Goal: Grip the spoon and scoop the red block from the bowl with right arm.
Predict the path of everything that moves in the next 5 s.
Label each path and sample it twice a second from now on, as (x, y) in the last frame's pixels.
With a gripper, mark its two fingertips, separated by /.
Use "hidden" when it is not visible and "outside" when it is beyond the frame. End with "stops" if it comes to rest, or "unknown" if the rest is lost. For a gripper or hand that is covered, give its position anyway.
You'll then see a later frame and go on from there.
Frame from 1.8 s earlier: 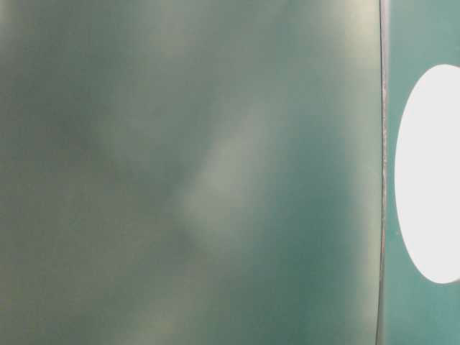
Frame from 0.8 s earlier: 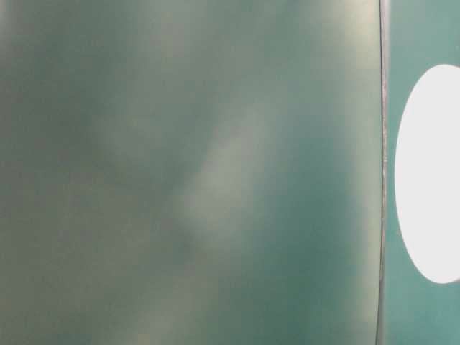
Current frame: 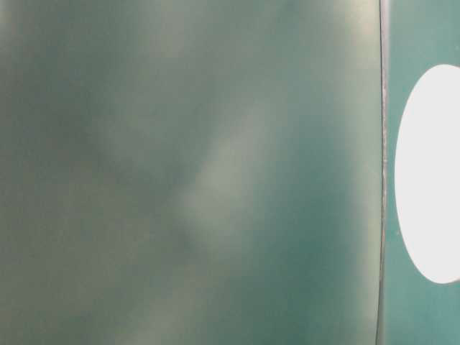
red plastic spoon: hidden (416, 4) (343, 24) (286, 54) (298, 102) (352, 105) (404, 95) (437, 94) (440, 130) (434, 176) (430, 192)
black robot gripper: outside outside outside outside (261, 64)/(270, 59) (308, 79)/(315, 73) (362, 77)/(365, 73) (400, 83)/(402, 79) (405, 118)/(407, 114) (396, 160)/(397, 156) (390, 175)/(393, 170)

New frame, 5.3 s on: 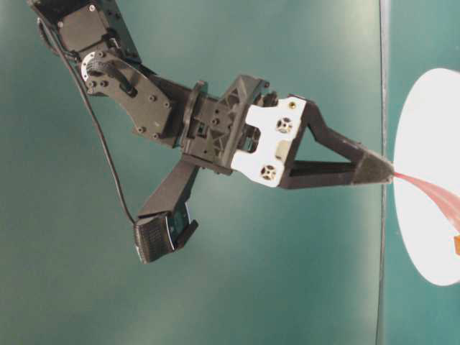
red plastic spoon: (431, 191) (433, 184) (430, 182) (427, 186) (433, 184) (415, 175) (363, 178) (353, 164) (314, 139) (272, 157) (244, 169)
small red-orange block: (459, 245) (459, 243) (454, 247) (450, 249) (452, 239) (426, 225) (363, 221) (351, 203) (309, 177) (272, 195) (286, 202)
black robot gripper: (391, 175)/(393, 170) (394, 167)/(396, 163) (389, 162)/(393, 157) (387, 161)/(391, 157) (397, 157)/(400, 152) (380, 144)/(385, 139) (336, 139)/(342, 135) (329, 121)/(335, 118) (287, 94)/(297, 90) (241, 114)/(252, 110) (213, 125)/(224, 121)

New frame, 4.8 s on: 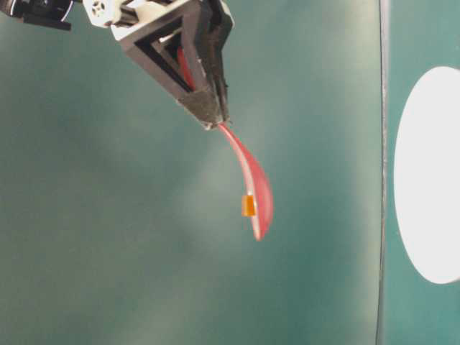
red plastic spoon: (249, 168) (237, 171) (225, 174) (215, 172) (215, 169) (221, 167) (214, 170) (188, 148) (240, 79) (316, 20) hidden
small red-orange block: (251, 206) (335, 197) (420, 189) hidden hidden hidden hidden hidden hidden hidden hidden
black robot gripper: (214, 125)/(226, 121) (211, 126)/(223, 122) (209, 127)/(220, 124) (202, 126)/(213, 123) (201, 125)/(213, 122) (208, 122)/(218, 120) (201, 126)/(211, 123) (174, 103)/(185, 101) outside outside outside

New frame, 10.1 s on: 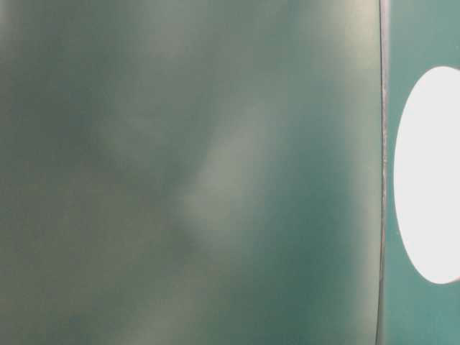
red plastic spoon: hidden hidden hidden hidden hidden hidden (446, 39) (355, 53) (320, 83) (360, 100) (393, 113)
black robot gripper: outside outside outside outside outside outside outside outside (289, 40)/(297, 35) (317, 64)/(321, 62) (349, 82)/(347, 87)

